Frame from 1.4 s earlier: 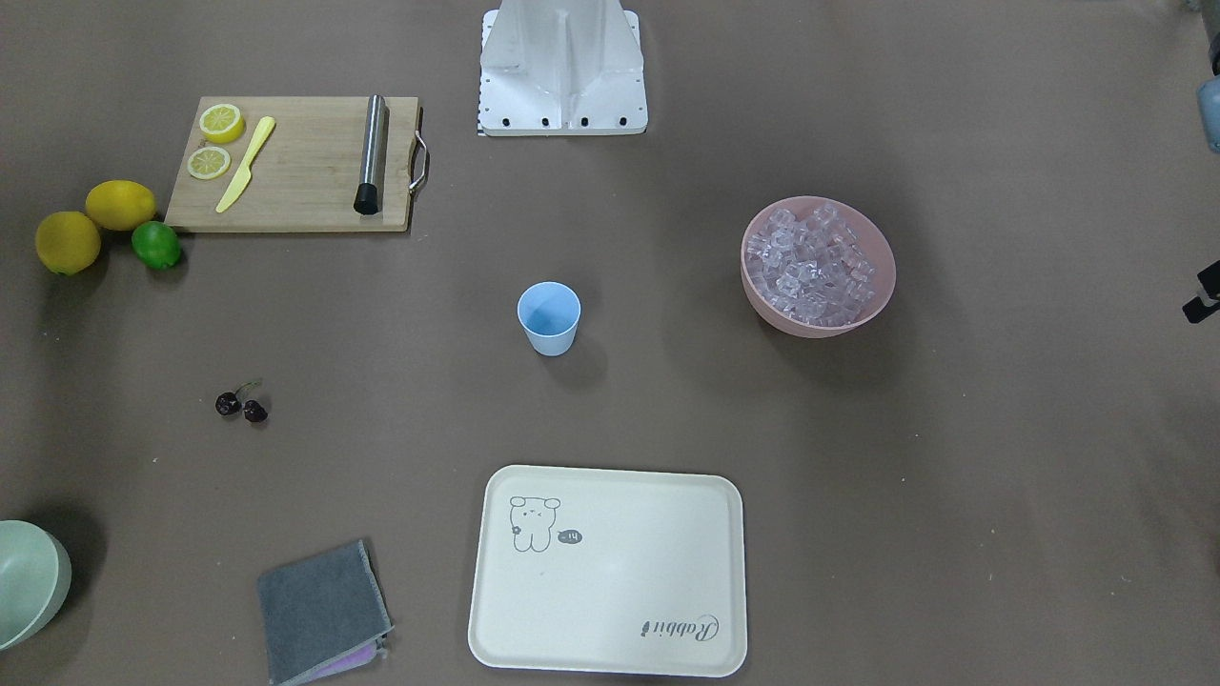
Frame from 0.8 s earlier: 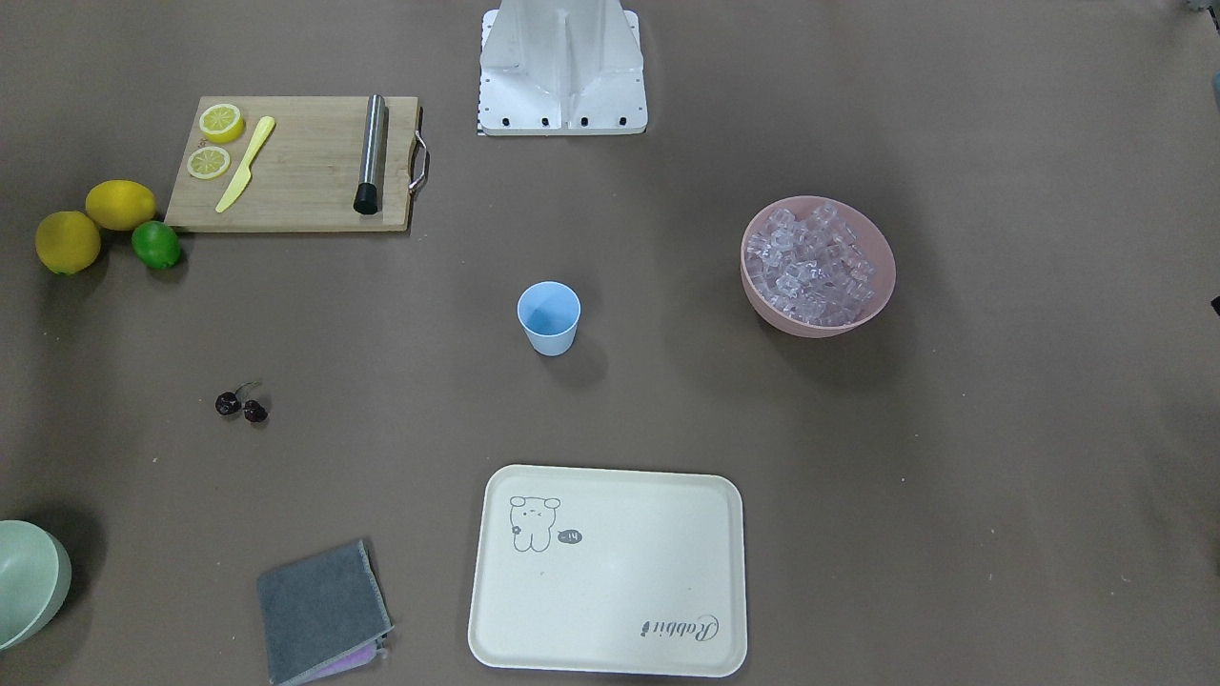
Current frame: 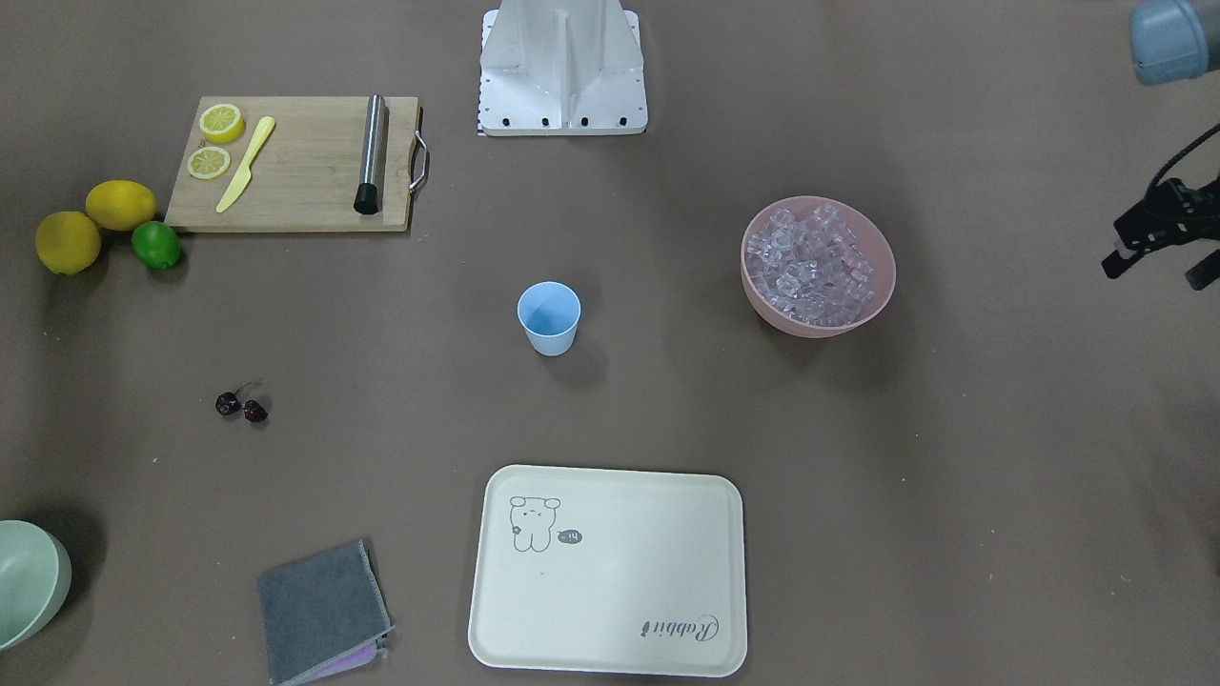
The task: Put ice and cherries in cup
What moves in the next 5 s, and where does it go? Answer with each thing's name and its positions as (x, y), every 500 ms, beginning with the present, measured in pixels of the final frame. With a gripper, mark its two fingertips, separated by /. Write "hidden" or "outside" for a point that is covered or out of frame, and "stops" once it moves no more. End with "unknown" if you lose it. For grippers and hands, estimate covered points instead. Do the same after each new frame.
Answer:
robot's left gripper: (1192, 284)/(1114, 275) (1025, 271)/(952, 251) (886, 281)/(815, 263) (860, 273)/(793, 260) (857, 275)/(792, 266) (842, 278)/(778, 271) (843, 282)/(782, 277) (831, 284)/(779, 278) (818, 284)/(780, 279) (802, 281)/(787, 279) (799, 273)/(784, 270)

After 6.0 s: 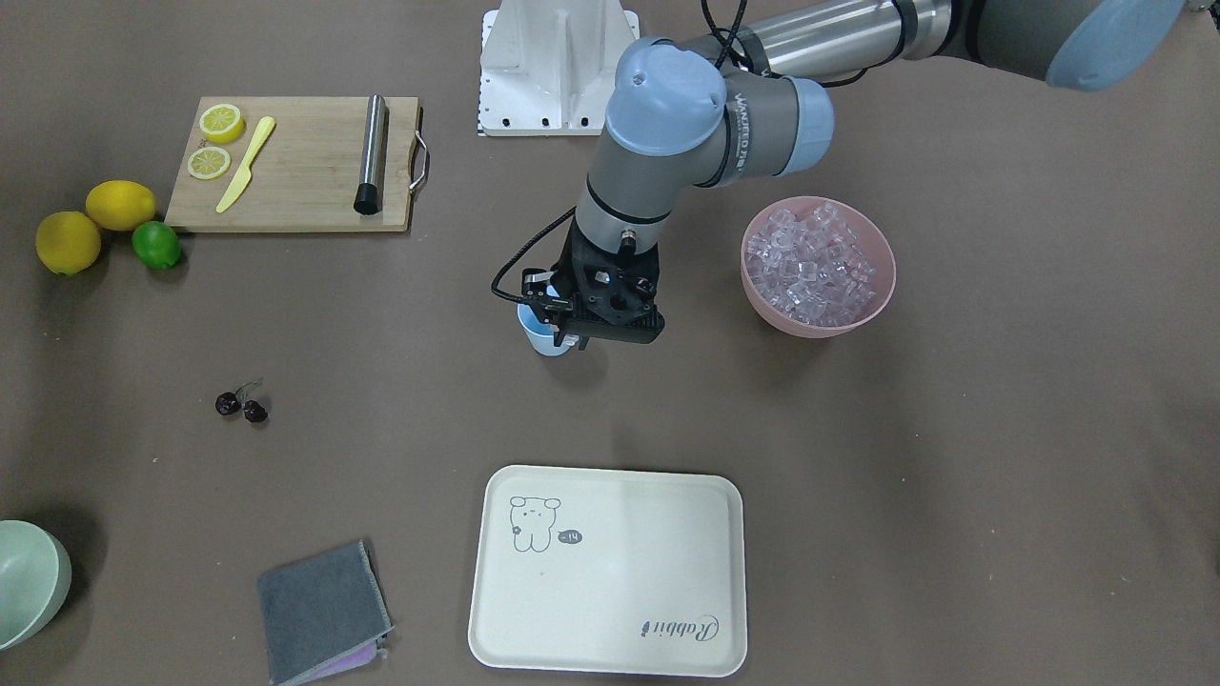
robot's left gripper: (581, 345)/(563, 343) (558, 330)/(542, 328) (562, 329)/(543, 326) (597, 319)/(528, 306) (709, 299)/(641, 287) (796, 289)/(733, 284) (821, 304)/(762, 299) (839, 300)/(782, 297) (837, 296)/(786, 294) (826, 293)/(782, 290) (813, 292)/(790, 291)

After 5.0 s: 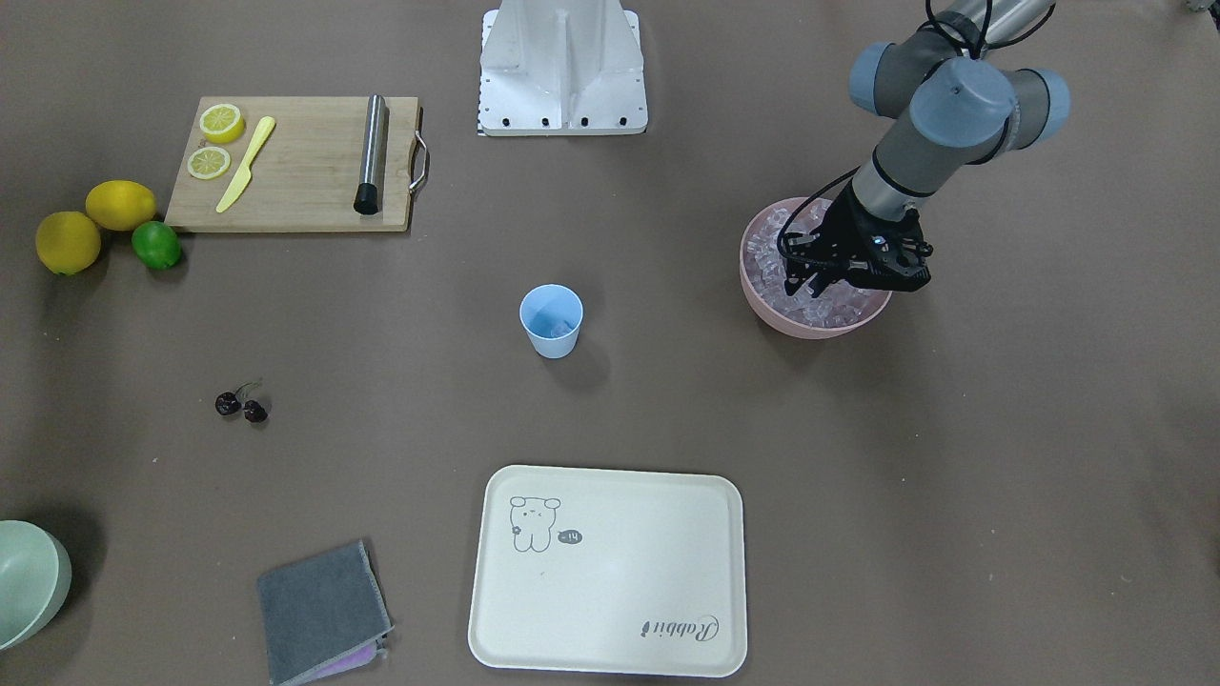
clear ice cube: (804, 293) (752, 285) (688, 283) (604, 292) (557, 305) (553, 323) stops
robot's left gripper: (812, 292)/(791, 291) (792, 280)/(770, 277) (643, 288)/(618, 285) (582, 300)/(557, 298) (575, 301)/(547, 299) (623, 306)/(557, 300) (798, 279)/(733, 278) (866, 265)/(807, 269) (851, 270)/(796, 275) (828, 269)/(779, 273) (824, 269)/(782, 273)

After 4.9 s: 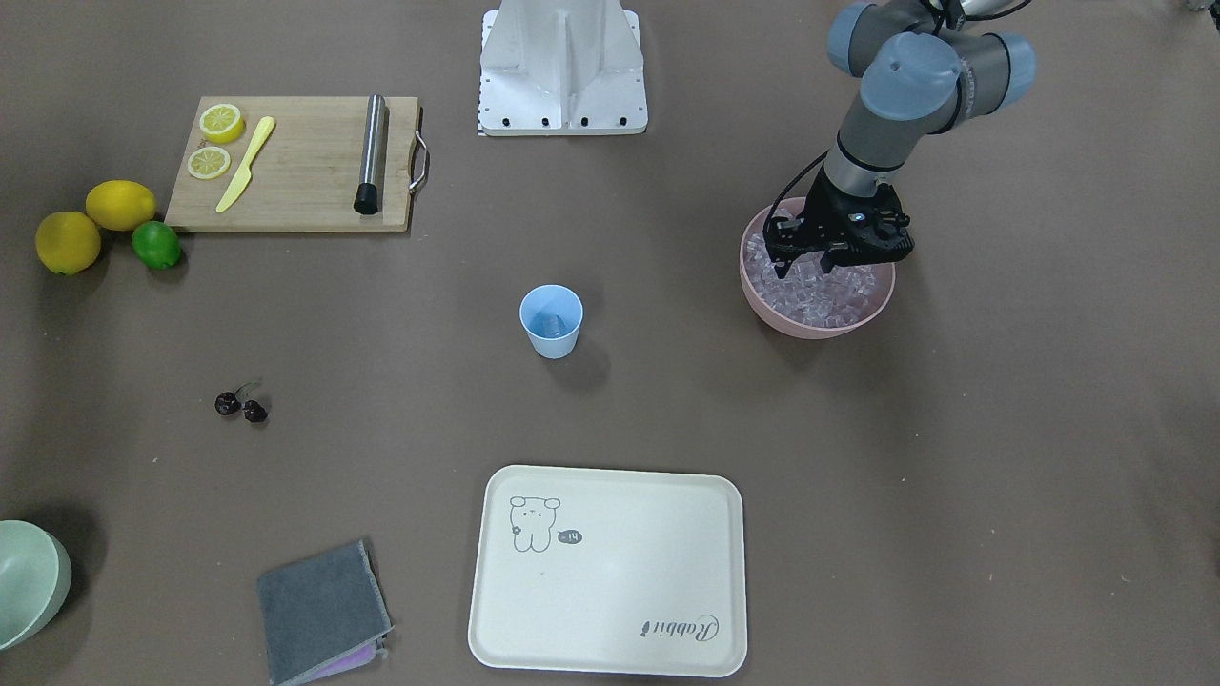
clear ice cube: (803, 276) (803, 276) (803, 275) (803, 274) (715, 286) (628, 298) (563, 308) (556, 313) (550, 318) stops
robot's left gripper: (824, 269)/(782, 274) (817, 269)/(785, 273) (801, 270)/(786, 271) (806, 269)/(790, 270) (740, 289)/(722, 290) (627, 302)/(609, 303) (568, 302)/(550, 302) (566, 307)/(542, 307) (634, 314)/(560, 315) (798, 339)/(725, 344) (966, 334)/(890, 334)
robot's right gripper: outside outside outside outside outside outside outside outside outside (125, 365)/(46, 380) (268, 362)/(198, 372)

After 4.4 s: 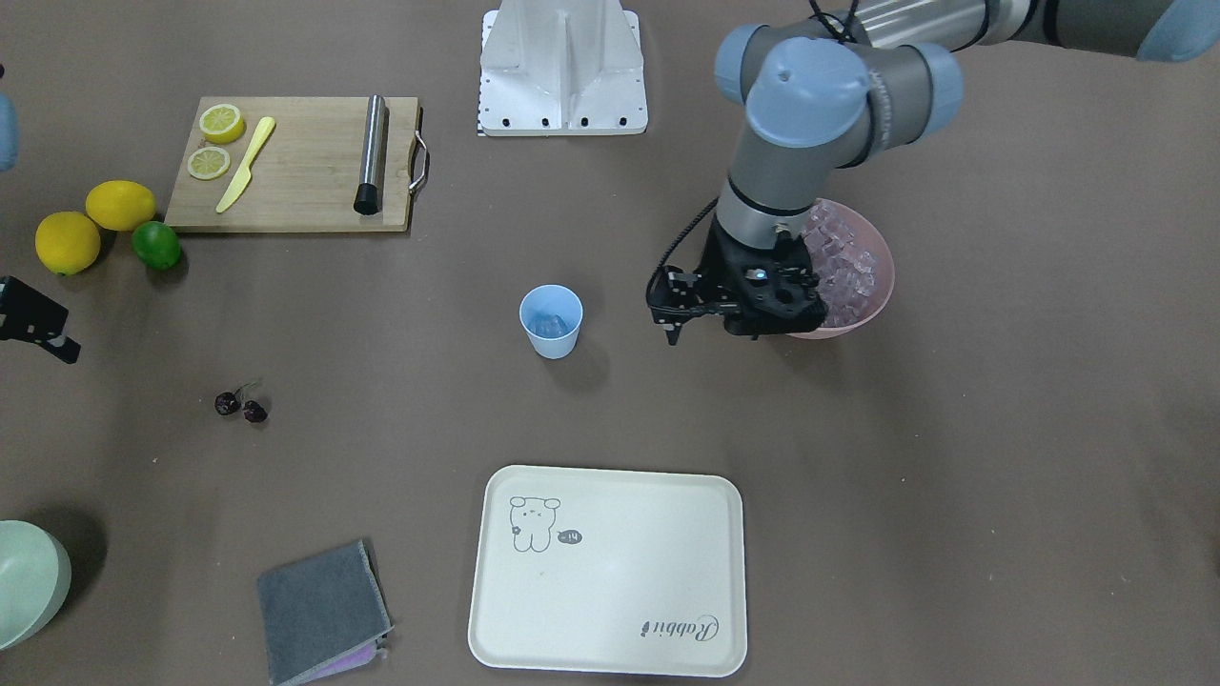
pair of dark cherries: (242, 406) (242, 406) (242, 406) (244, 407) (245, 407) (246, 408) (245, 409) (244, 410) (250, 410) (291, 394) (338, 374)
robot's left gripper: (751, 336)/(678, 340) (935, 336)/(859, 336) (992, 334)/(915, 332) (997, 336)/(920, 334) (998, 336)/(921, 335) (997, 336)/(920, 335) (995, 337)/(918, 335) (992, 332)/(915, 329) (996, 329)/(918, 326) stops
robot's right gripper: (78, 363)/outside (242, 363)/(171, 374) (303, 380)/(234, 388) (300, 391)/(230, 399) (291, 398)/(224, 405) (280, 408)/(216, 414) (276, 413)/(220, 419) (271, 421)/(234, 425) (261, 424)/(249, 425) (261, 421)/(255, 422) (281, 407)/(275, 407)

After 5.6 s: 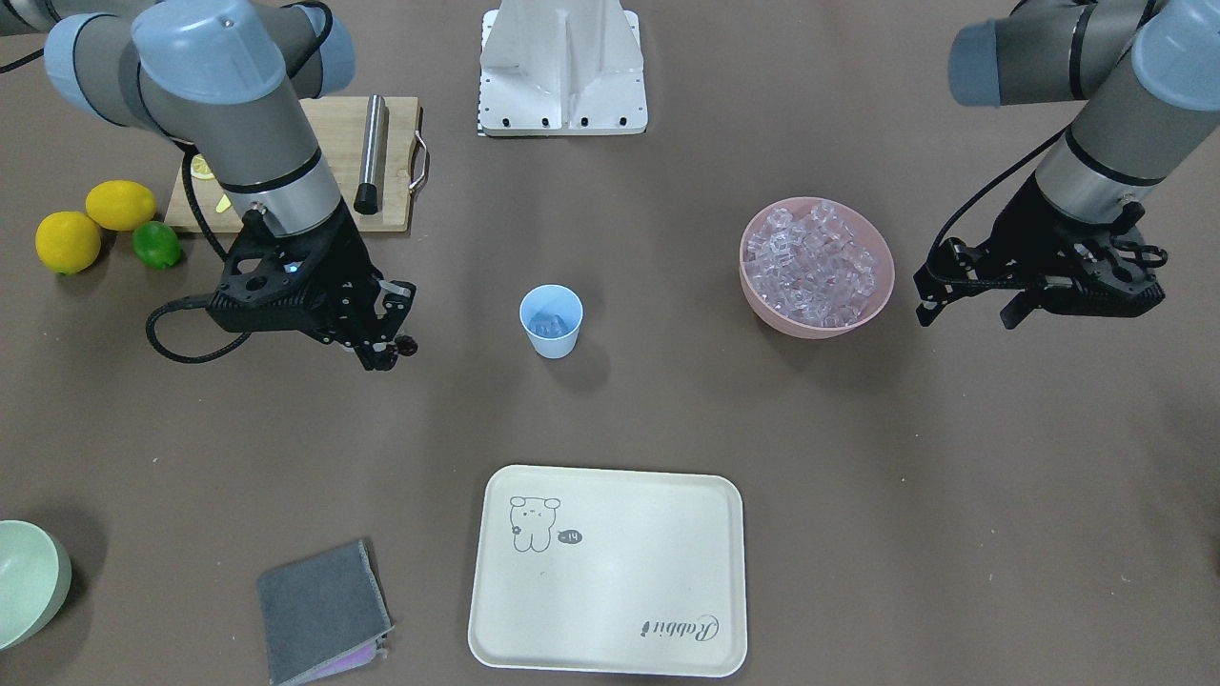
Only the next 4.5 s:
pair of dark cherries: (395, 351) (473, 319) (534, 292) (549, 293) (554, 299) (556, 308) (555, 323) stops
robot's left gripper: (1002, 322)/(925, 319) (1008, 316)/(932, 314) (1011, 314)/(935, 312) (1013, 312)/(939, 309) (1013, 312)/(939, 309) (1013, 312)/(939, 309) (1013, 313)/(939, 310) (1013, 312)/(939, 310) (1091, 320)/(1013, 317) outside/(1204, 311)
robot's right gripper: (382, 372)/(377, 372) (475, 335)/(471, 335) (533, 306)/(529, 306) (550, 300)/(545, 300) (553, 309)/(549, 310) (555, 321)/(551, 321) (555, 329)/(544, 329) (578, 336)/(519, 339) (441, 384)/(357, 388) (52, 410)/outside

